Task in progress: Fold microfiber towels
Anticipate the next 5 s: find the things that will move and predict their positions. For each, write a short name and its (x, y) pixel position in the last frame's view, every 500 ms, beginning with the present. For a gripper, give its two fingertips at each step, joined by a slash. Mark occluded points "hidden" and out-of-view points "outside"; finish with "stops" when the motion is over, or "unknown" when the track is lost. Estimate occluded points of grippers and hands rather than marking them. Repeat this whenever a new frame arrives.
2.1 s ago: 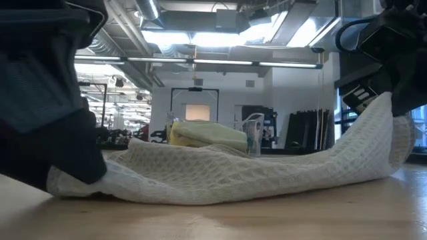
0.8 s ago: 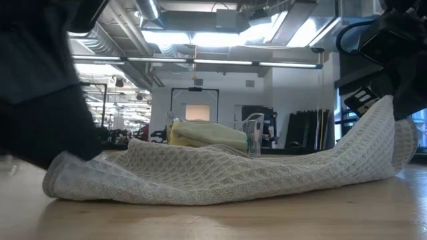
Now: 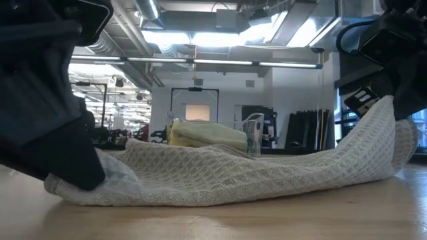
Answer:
light grey waffle towel: (239, 171) (239, 152) (242, 83) (225, 67) (226, 76) (227, 85) (234, 87) (249, 123) (264, 159) (264, 164) (262, 167)
robot's left gripper: (88, 184)/(96, 180) (118, 108)/(118, 108) outside outside outside outside (130, 32)/(130, 32) (141, 86)/(141, 86) (127, 125)/(127, 125) (137, 130)/(137, 130) (138, 121)/(138, 121)
robot's right gripper: (399, 110)/(398, 111) (399, 91)/(397, 92) (371, 9)/(370, 10) (336, 17)/(335, 17) (344, 32)/(343, 33) (372, 23)/(371, 24) (331, 50)/(330, 49) outside outside outside outside

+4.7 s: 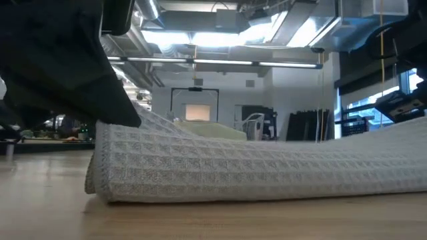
light grey waffle towel: (264, 165) (260, 168) (262, 163) (258, 167) (257, 169) (257, 170) (257, 171) (257, 166) (257, 159) (257, 153) (257, 149)
robot's left gripper: (132, 127)/(132, 127) (143, 116)/(143, 116) (134, 119)/(135, 116) (120, 123)/(122, 112) (138, 93)/(140, 81) (151, 92)/(154, 81) (162, 100)/(166, 91) (148, 109)/(158, 89) (166, 162)/(183, 143) (176, 130)/(179, 126) (166, 48)/(166, 48)
robot's right gripper: outside outside outside outside outside outside outside outside outside (406, 130)/(405, 130) (309, 59)/(309, 59)

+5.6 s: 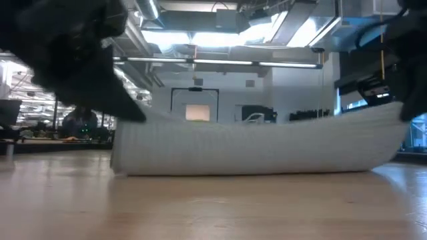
light grey waffle towel: (257, 145) (257, 122) (229, 134) (217, 136) (211, 133) (213, 122) (225, 125) (254, 139) (282, 152) (299, 153) (304, 143)
robot's left gripper: (144, 117)/(144, 117) (116, 75)/(116, 75) (105, 60)/(105, 60) outside (1, 82)/(1, 82) outside outside outside (97, 74)/(97, 74) (76, 138)/(76, 138) (146, 101)/(147, 101)
robot's right gripper: (404, 111)/(403, 111) outside (422, 124)/(421, 124) outside outside outside outside outside (371, 108)/(370, 107) (348, 122)/(348, 122) (336, 101)/(336, 100)

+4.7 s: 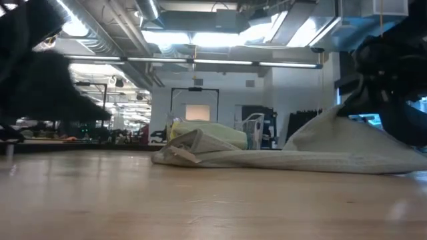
light grey waffle towel: (304, 149) (304, 139) (300, 124) (296, 110) (295, 105) (294, 103) (294, 103) (290, 104) (295, 101) (285, 101) (298, 87)
robot's left gripper: (106, 119)/(106, 119) (180, 68)/(184, 69) (223, 37)/(234, 42) (254, 4)/(267, 8) outside outside outside outside outside outside outside
robot's right gripper: (342, 111)/(341, 110) (326, 86)/(326, 85) (315, 27)/(315, 27) outside outside outside outside outside outside outside outside

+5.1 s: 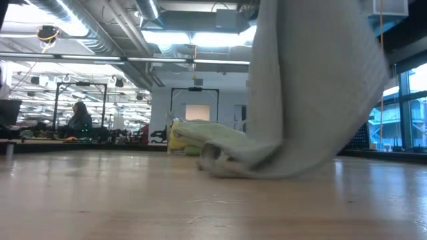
light grey waffle towel: (302, 83) (207, 100) (249, 96) (274, 93) (275, 92) (278, 89) (279, 87) (292, 85) (324, 80) (337, 70) (286, 70)
robot's right gripper: outside outside outside/(311, 5) outside/(316, 32) (375, 14)/(339, 62) outside/(347, 65) outside/(327, 51) outside outside outside outside

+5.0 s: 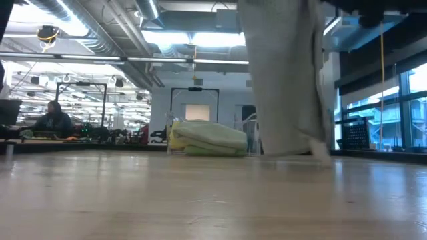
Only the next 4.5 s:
light grey waffle towel: (286, 70) (270, 80) (287, 83) (352, 129) (356, 156) (356, 149) (358, 135) (358, 129) (350, 153) (347, 163)
robot's left gripper: outside (240, 12)/(240, 12) outside outside (278, 116)/(278, 116) (249, 78)/(249, 78) (279, 53)/(279, 53) outside (257, 118)/(257, 118) (261, 155)/(261, 155)
robot's right gripper: outside (301, 8)/(302, 8) (333, 2)/(332, 2) outside outside (387, 92)/(385, 93) outside outside outside outside

